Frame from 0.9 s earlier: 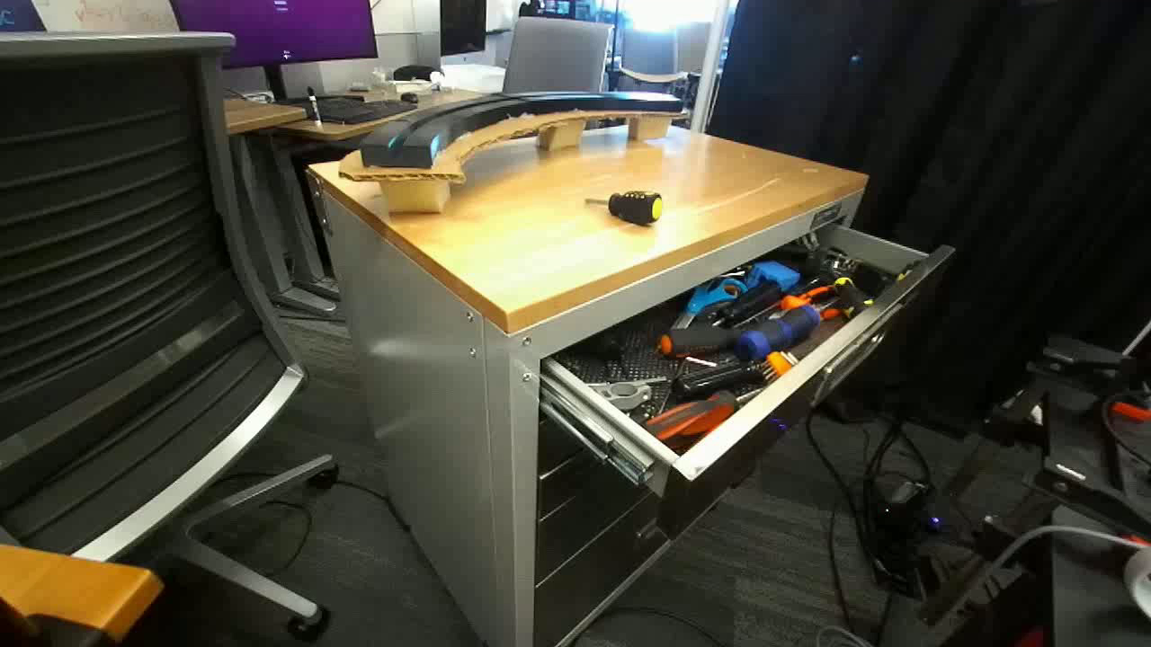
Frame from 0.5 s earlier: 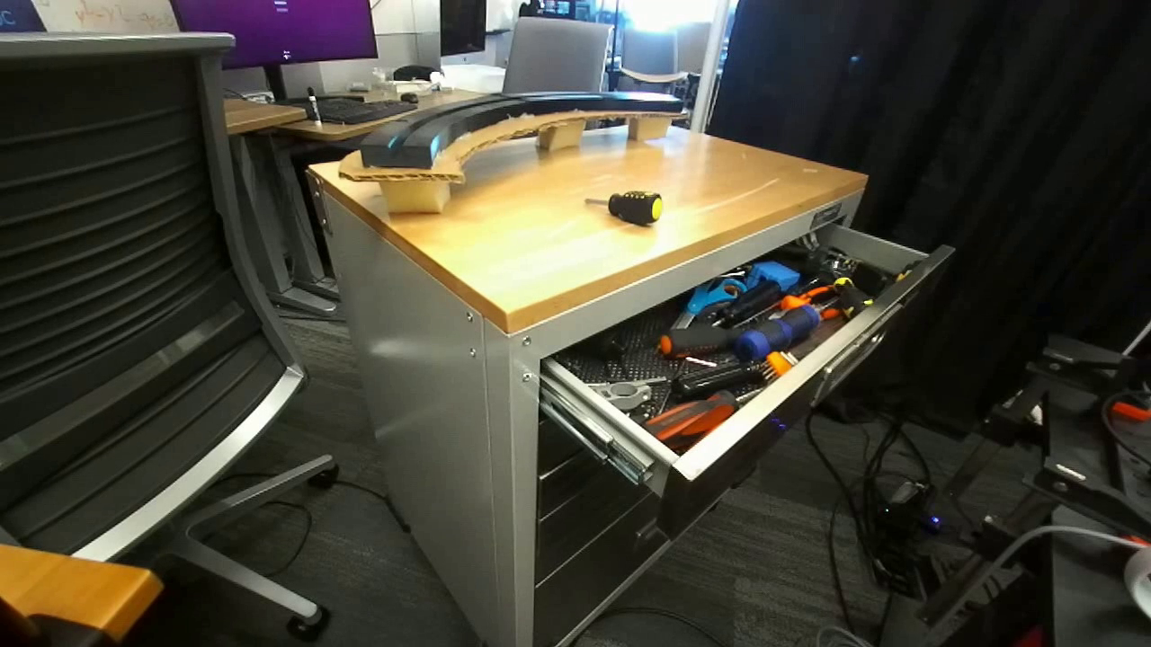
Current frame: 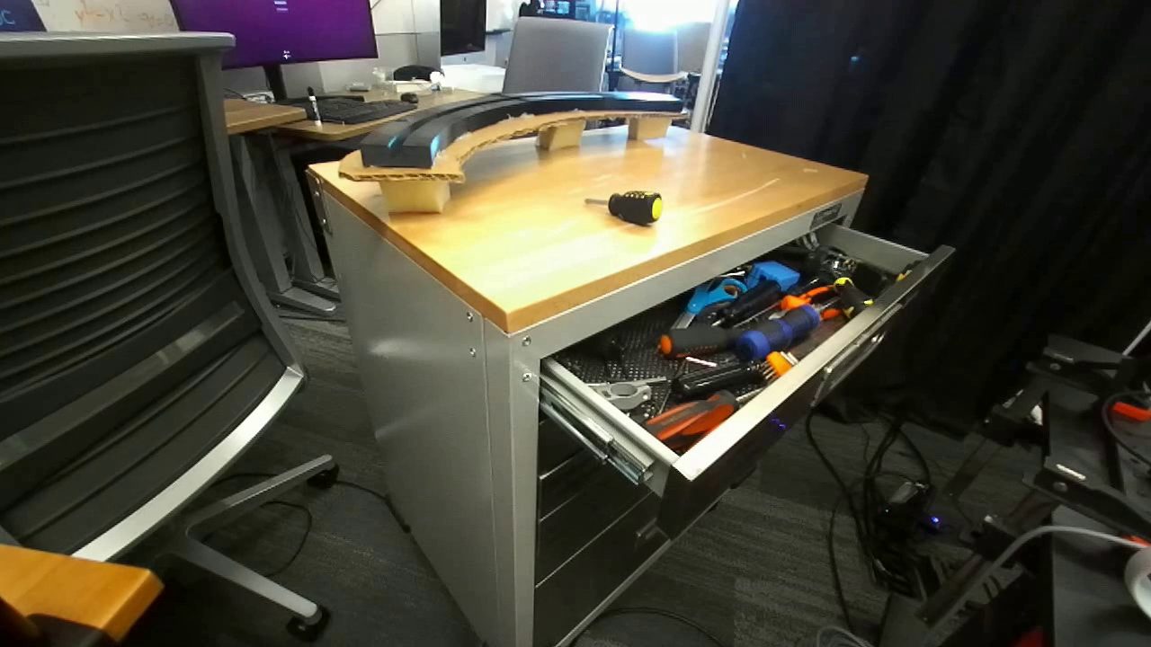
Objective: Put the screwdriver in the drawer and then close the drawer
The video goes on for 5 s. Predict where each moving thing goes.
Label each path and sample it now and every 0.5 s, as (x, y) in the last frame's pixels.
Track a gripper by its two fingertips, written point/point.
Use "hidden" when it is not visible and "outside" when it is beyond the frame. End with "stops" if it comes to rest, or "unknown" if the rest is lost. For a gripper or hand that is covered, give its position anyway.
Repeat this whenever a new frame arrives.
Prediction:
black and yellow stubby screwdriver: (629, 207) (629, 207) (629, 207) (629, 207) (629, 207) (630, 207) (634, 209) (658, 225) (741, 265) (780, 304) (767, 343)
gripper: outside outside (967, 73)/(965, 40) (762, 152)/(728, 164) (667, 156)/(617, 182) (637, 188)/(595, 210) (617, 198)/(602, 205) (642, 217)/(628, 226) (747, 250)/(742, 264) (757, 283)/(752, 320) (852, 313)/(846, 373)

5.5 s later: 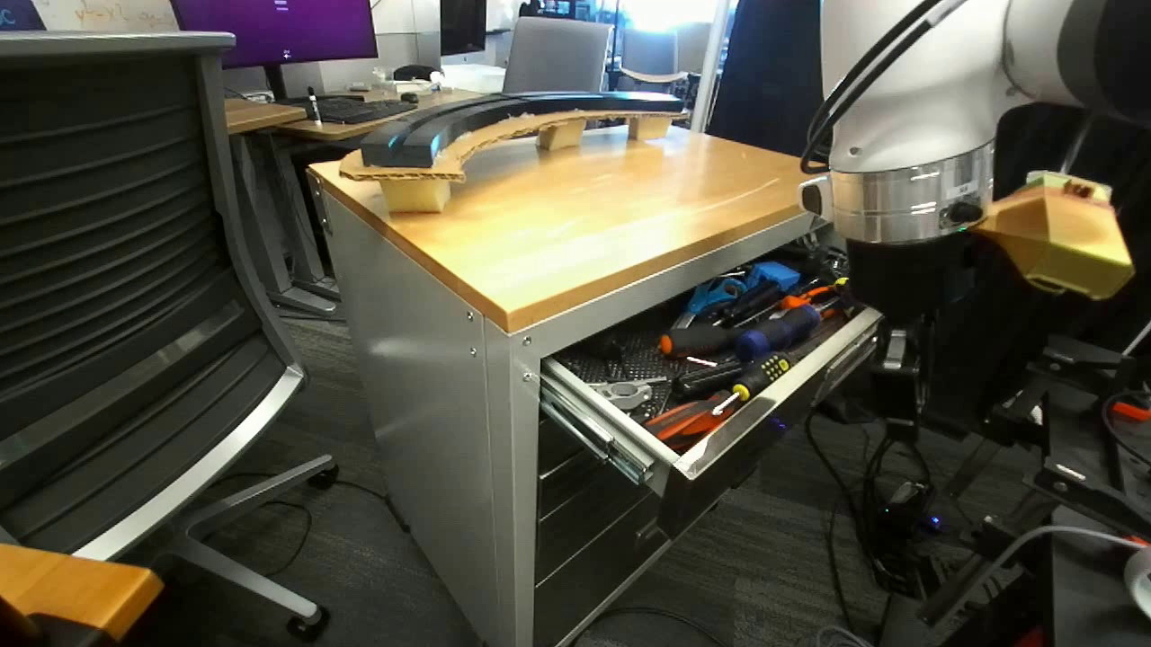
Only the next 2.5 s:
black and yellow stubby screwdriver: (755, 379) (740, 372) (680, 332) hidden hidden hidden
black-fronted metal tool drawer: (745, 358) (733, 355) (703, 347) (688, 339) stops
gripper: (911, 400)/(903, 437) (806, 419)/(805, 425) (713, 383)/(710, 391) (648, 363)/(644, 372) (716, 326)/(705, 349) (862, 247)/(849, 300)

